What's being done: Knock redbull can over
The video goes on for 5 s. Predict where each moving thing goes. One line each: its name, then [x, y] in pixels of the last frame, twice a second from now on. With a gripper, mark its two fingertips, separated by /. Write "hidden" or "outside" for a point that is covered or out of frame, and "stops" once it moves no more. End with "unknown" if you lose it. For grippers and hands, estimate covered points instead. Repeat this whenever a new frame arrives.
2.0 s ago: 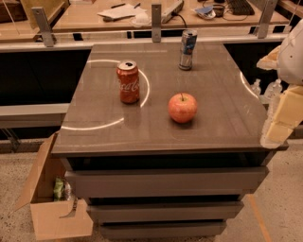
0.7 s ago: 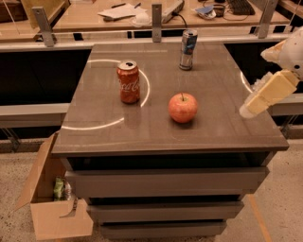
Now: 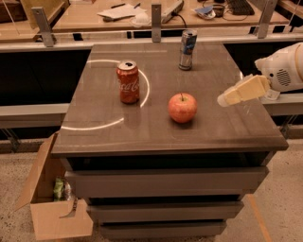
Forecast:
blue and silver Red Bull can: [187, 50] [187, 50] [187, 50] [187, 50] [187, 50] [187, 50] [187, 50] [187, 50] [187, 50] [186, 48] [183, 45]
robot gripper: [221, 101]/[232, 89] [218, 95]/[227, 85] [215, 90]/[223, 81] [204, 83]/[212, 76] [196, 76]/[203, 69] [186, 71]/[194, 65] [176, 67]/[184, 61] [171, 61]/[180, 56] [168, 57]/[182, 51] [174, 49]/[189, 43] [176, 44]/[190, 37]

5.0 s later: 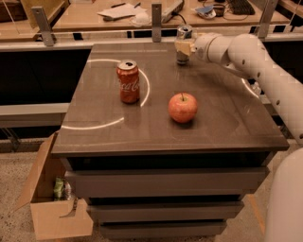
blue and silver Red Bull can: [183, 45] [181, 45] [181, 51] [180, 58] [182, 66] [183, 68] [182, 68] [184, 74] [185, 76] stops
robot gripper: [176, 44]/[190, 37] [174, 48]/[185, 34] [174, 58]/[182, 38] [175, 71]/[176, 49] [177, 79]/[175, 57] [178, 82]/[178, 56] [179, 84]/[182, 45] [180, 86]/[185, 40] [180, 86]/[186, 38] stops

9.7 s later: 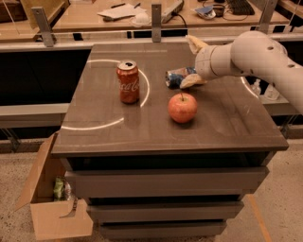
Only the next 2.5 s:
robot gripper: [181, 87]/[187, 36] [181, 87]/[187, 36] [181, 87]/[187, 36] [184, 85]/[190, 29] [200, 58]/[208, 11] [213, 33]/[223, 0]

